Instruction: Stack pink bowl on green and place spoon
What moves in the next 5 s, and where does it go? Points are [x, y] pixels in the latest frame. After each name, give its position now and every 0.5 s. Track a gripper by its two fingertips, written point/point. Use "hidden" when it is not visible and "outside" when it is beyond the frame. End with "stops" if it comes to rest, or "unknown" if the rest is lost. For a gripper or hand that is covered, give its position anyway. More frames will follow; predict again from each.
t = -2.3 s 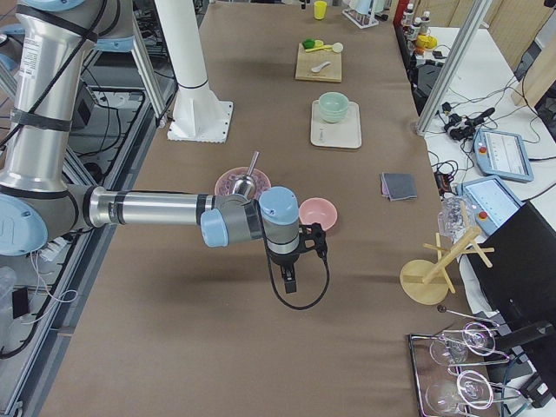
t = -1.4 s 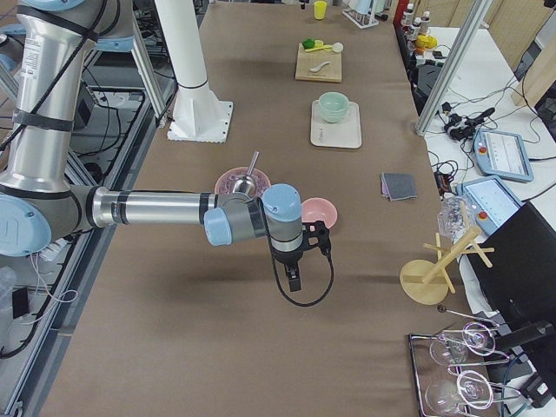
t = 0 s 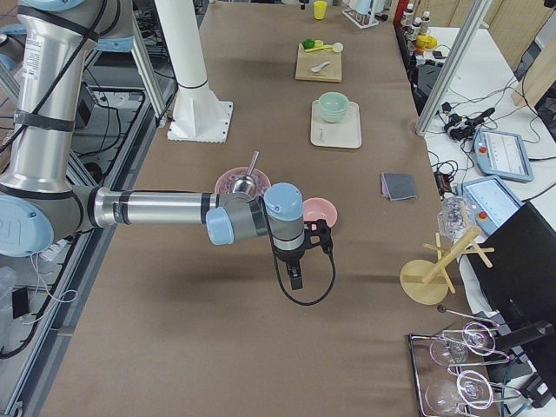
small pink bowl: [318, 214] [318, 214] [318, 214] [318, 214] [318, 214] [324, 191] [334, 154] [344, 118] [345, 99] [341, 93] [337, 91]
robot's left gripper: [307, 2]/[303, 8] [307, 3]/[303, 9] [309, 4]/[304, 9] [309, 4]/[305, 10] [312, 4]/[307, 10] [314, 4]/[310, 10] [319, 12]/[319, 18] [320, 28]/[325, 34] [316, 41]/[323, 48] [315, 48]/[323, 55] [314, 53]/[323, 60]
robot's right gripper: [290, 257]/[297, 285] [292, 251]/[300, 278] [306, 234]/[313, 258] [318, 218]/[321, 240] [321, 218]/[323, 239] [319, 229]/[319, 234] [327, 201]/[327, 202] [341, 135]/[341, 136] [337, 97]/[337, 98] [333, 95]/[333, 96] [331, 102]/[331, 102]

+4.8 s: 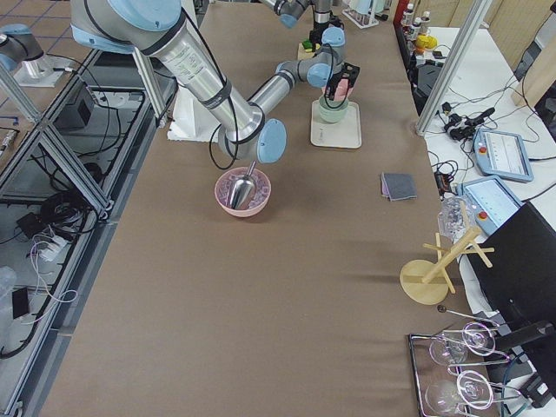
small pink bowl: [338, 89] [336, 94] [334, 99] stops
white spoon: hidden hidden hidden hidden hidden [330, 83] [332, 91] [336, 96] stops
robot's left gripper: [314, 51]/[323, 58] [316, 57]/[325, 64] [318, 62]/[325, 68] [320, 66]/[322, 67] [327, 71]/[329, 72] [334, 85]/[336, 86] [334, 93]/[336, 94] [334, 93]/[336, 95] [333, 84]/[339, 90] [324, 42]/[324, 51] [323, 4]/[317, 14]
robot's right gripper: [332, 99]/[332, 100] [331, 102]/[331, 103] [336, 99]/[333, 106] [343, 93]/[335, 110] [346, 115]/[339, 133] [345, 148]/[340, 168] [336, 185]/[335, 207] [328, 219]/[330, 243] [326, 224]/[328, 248] [328, 234]/[330, 260] [329, 240]/[333, 266]

